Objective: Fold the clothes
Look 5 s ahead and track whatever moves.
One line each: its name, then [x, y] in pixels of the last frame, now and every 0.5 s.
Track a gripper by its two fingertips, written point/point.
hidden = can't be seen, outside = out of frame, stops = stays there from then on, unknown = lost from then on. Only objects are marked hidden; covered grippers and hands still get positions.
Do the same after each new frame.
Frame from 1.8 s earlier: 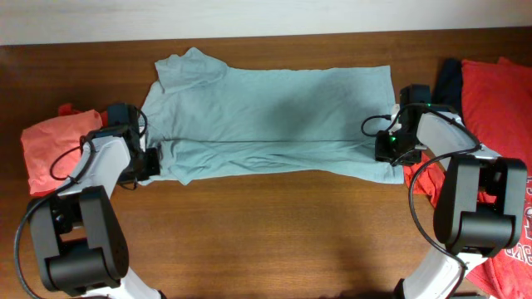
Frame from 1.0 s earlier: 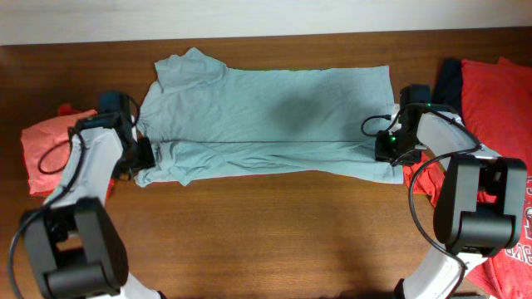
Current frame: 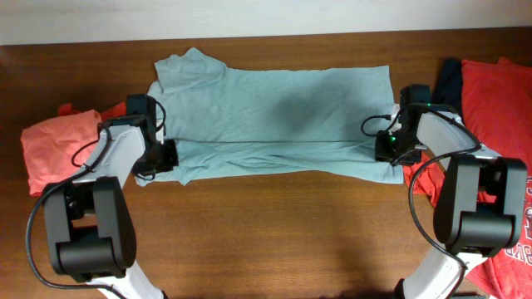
robot's left gripper: [160, 168]/[166, 166] [179, 133]/[179, 133] [161, 133]/[185, 125] [170, 146]/[190, 140] [185, 140]/[186, 140] [177, 79]/[196, 74] [172, 136]/[192, 129] [161, 146]/[181, 141] [162, 152]/[182, 147] stops
robot's right gripper: [376, 159]/[391, 161] [376, 159]/[391, 161] [376, 159]/[391, 161] [376, 159]/[391, 161] [376, 159]/[391, 161] [376, 159]/[391, 161] [376, 158]/[391, 161] [375, 151]/[389, 154] [386, 125]/[401, 128] [384, 127]/[399, 129] [390, 132]/[394, 132]

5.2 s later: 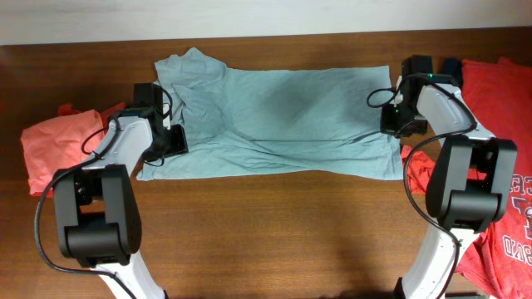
light blue t-shirt: [267, 120] [267, 117] [268, 116] [267, 119] [267, 123] [262, 135] [259, 143] [259, 150] [258, 157] [256, 164] [255, 165]
robot's left gripper: [162, 152]/[182, 147] [162, 152]/[182, 147] [162, 152]/[182, 148] [160, 153]/[180, 148] [157, 166]/[177, 161] [143, 185]/[163, 179] [139, 194]/[156, 188] [139, 201]/[155, 195] [140, 207]/[155, 201] [122, 212]/[159, 197] [107, 159]/[149, 145]
robot's right gripper: [393, 132]/[393, 132] [407, 108]/[413, 110] [397, 122]/[412, 125] [384, 137]/[398, 140] [386, 159]/[403, 162] [388, 173]/[406, 176] [388, 184]/[406, 189] [389, 196]/[406, 200] [389, 209]/[406, 213] [408, 157]/[429, 163] [420, 135]/[446, 142]

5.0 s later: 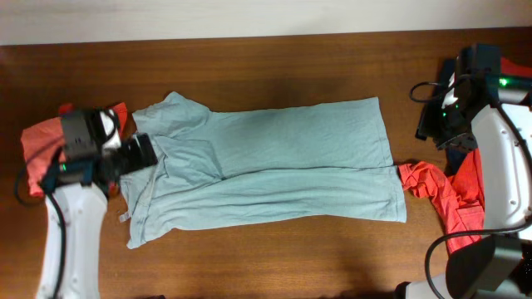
robot's left gripper: [107, 159]/[149, 145] [129, 137]/[164, 128] [130, 119]/[157, 111] [133, 120]/[159, 112] [135, 123]/[160, 115] [144, 120]/[152, 117] [150, 122]/[150, 122] [142, 101]/[142, 101] [153, 101]/[153, 101] stops
robot's right gripper: [420, 135]/[446, 142] [419, 138]/[445, 145] [419, 138]/[446, 145] [419, 138]/[445, 145] [419, 138]/[446, 146] [419, 138]/[446, 146] [415, 123]/[441, 129] [392, 91]/[421, 95] [370, 99]/[396, 102] [363, 97]/[379, 98] [375, 104]/[375, 104]

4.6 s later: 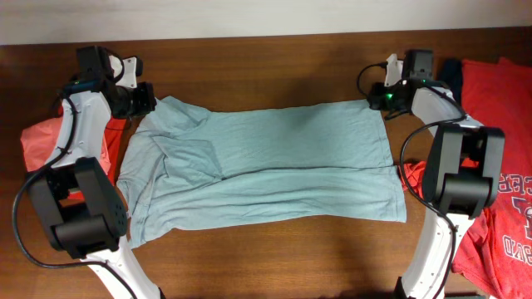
light blue t-shirt: [256, 165] [260, 164] [263, 167] [263, 176] [263, 183] [264, 186] stops
robot's left gripper: [154, 101]/[154, 101] [154, 103]/[154, 103] [139, 103]/[139, 103] [128, 136]/[128, 136] [126, 151]/[126, 151] [135, 170]/[135, 170] [143, 187]/[143, 187] [142, 192]/[142, 192] [147, 209]/[147, 209] [141, 204]/[148, 199] [143, 186]/[150, 182]
robot's right gripper: [367, 98]/[375, 99] [378, 106]/[378, 106] [405, 99]/[406, 99] [415, 132]/[415, 132] [416, 142]/[417, 142] [412, 162]/[412, 163] [406, 174]/[413, 175] [405, 176]/[414, 177] [393, 183]/[402, 185] [387, 195]/[399, 198] [389, 176]/[405, 179]

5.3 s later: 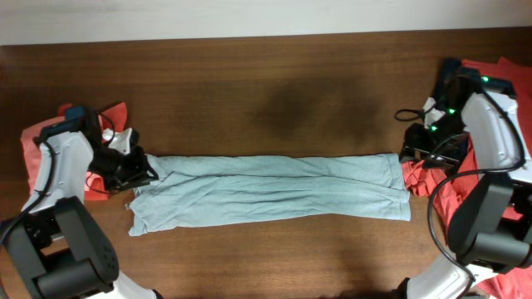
light blue t-shirt: [266, 189] [266, 189] [266, 189] [266, 188] [273, 183] [275, 181] [272, 182] [260, 183] [244, 186] [238, 187] [234, 187]
red t-shirt with white lettering: [497, 176] [497, 176] [497, 176] [497, 176] [497, 176] [496, 175] [493, 173] [476, 171] [450, 168] [427, 165] [411, 164]
dark navy garment: [486, 141] [486, 141] [486, 141] [486, 141] [486, 141] [486, 141] [486, 141] [478, 141] [464, 141] [443, 141] [428, 142]
robot's right gripper: [399, 160]/[421, 166] [391, 185]/[410, 191] [386, 185]/[405, 192] [386, 189]/[387, 189] [403, 156]/[403, 156] [404, 159]/[405, 159] [399, 163]/[400, 163] [354, 163]/[354, 163] [319, 161]/[319, 161] [283, 161]/[284, 161] [275, 168]/[276, 167]

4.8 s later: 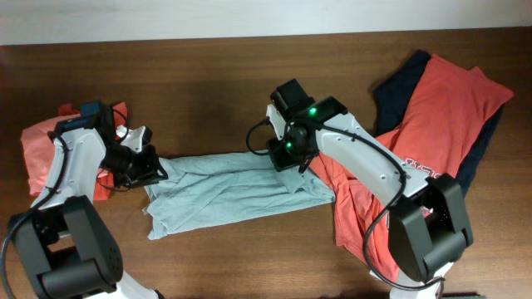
red t-shirt with white lettering: [413, 164] [408, 165] [402, 166] [400, 167] [405, 166] [417, 160] [430, 152] [432, 151] [447, 154] [468, 158] [469, 156]
dark navy garment: [430, 141] [425, 142] [419, 143] [417, 144] [417, 144] [417, 144] [417, 144] [417, 144] [430, 143] [448, 141] [448, 141]
robot's right gripper: [277, 163]/[278, 163] [264, 173]/[266, 172] [275, 179]/[292, 169] [309, 168]/[331, 158] [330, 165]/[331, 165] [484, 141]/[488, 143] [410, 134]/[423, 137] [373, 180]/[384, 180] [419, 186]/[435, 192] [453, 180]/[468, 193] [393, 137]/[412, 142]

